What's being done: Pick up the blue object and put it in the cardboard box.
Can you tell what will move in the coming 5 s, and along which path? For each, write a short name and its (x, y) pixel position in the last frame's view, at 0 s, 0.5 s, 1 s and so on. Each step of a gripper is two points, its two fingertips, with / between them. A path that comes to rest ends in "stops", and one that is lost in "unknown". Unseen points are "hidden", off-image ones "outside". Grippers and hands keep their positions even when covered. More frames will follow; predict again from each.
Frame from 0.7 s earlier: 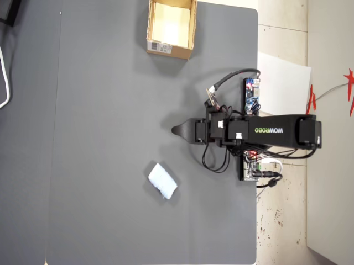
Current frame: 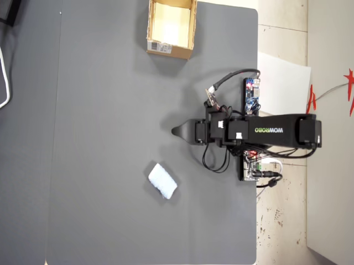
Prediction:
light blue sponge: (163, 181) (163, 181) (163, 181) (163, 181) (163, 181) (162, 166) (163, 138) (172, 97) (178, 49) (175, 14) (171, 13)
black robot gripper: (171, 131)/(173, 131) (172, 153)/(174, 152) (172, 175)/(174, 174) (165, 186)/(172, 178) (159, 190)/(169, 178) (159, 171)/(164, 165) (156, 141)/(160, 140) (166, 92)/(168, 95) (176, 37)/(176, 44) (176, 0)/(175, 7) (175, 0)/(176, 9)

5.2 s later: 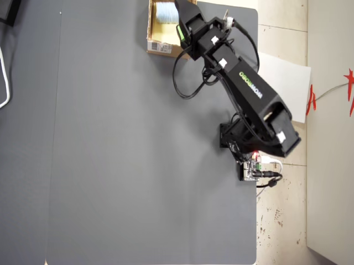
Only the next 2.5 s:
black robot gripper: (175, 0)/(176, 10) (162, 59)/(164, 65) (165, 112)/(167, 113) (170, 116)/(172, 117) (173, 119)/(174, 119) (173, 119)/(174, 119)

